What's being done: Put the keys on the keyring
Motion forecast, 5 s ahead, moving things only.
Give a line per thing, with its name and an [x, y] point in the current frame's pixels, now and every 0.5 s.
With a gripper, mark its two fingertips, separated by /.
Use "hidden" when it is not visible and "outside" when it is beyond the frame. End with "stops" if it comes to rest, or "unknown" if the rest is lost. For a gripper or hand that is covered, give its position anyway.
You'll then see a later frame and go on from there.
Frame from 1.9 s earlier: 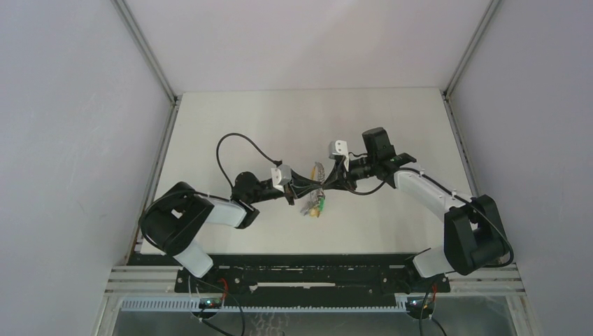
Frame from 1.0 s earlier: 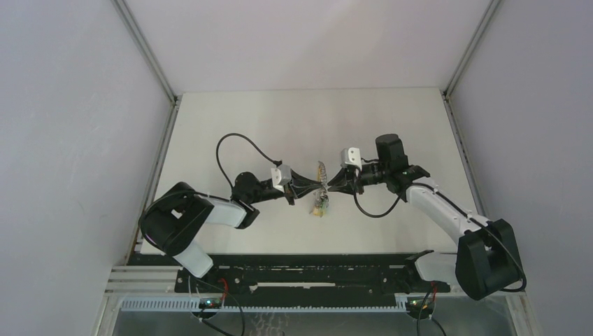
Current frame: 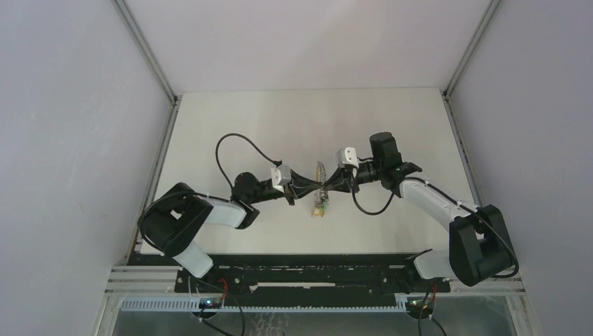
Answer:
robot's right gripper: [322, 188]/[322, 186] [322, 187]/[322, 186] [328, 183]/[328, 183] [330, 187]/[330, 187] [330, 189]/[330, 189] [328, 188]/[328, 188] [326, 188]/[326, 187] [326, 191]/[326, 191] [331, 192]/[330, 188] [334, 193]/[333, 189] [328, 190]/[327, 186]

